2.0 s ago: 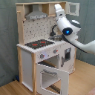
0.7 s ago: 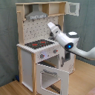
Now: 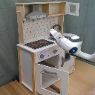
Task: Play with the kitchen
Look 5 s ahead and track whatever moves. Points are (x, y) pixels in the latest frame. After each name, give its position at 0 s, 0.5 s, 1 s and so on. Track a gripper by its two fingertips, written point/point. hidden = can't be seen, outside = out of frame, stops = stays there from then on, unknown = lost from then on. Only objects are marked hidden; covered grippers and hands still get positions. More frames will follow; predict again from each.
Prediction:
white robot gripper: (51, 34)/(56, 40) (53, 40)/(58, 45) (54, 44)/(59, 49) (55, 47)/(60, 53) (55, 49)/(60, 54) (55, 49)/(59, 54) (54, 49)/(58, 55) (54, 49)/(58, 55) (54, 49)/(58, 55) stops

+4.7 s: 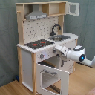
white robot gripper: (54, 50)/(58, 55) (54, 50)/(57, 54) (54, 50)/(57, 53) (54, 51)/(57, 53) (54, 51)/(57, 52) (54, 52)/(57, 51) (54, 52)/(57, 51) (54, 52)/(57, 51) (54, 52)/(58, 51) (53, 53)/(59, 51) (54, 53)/(60, 51)

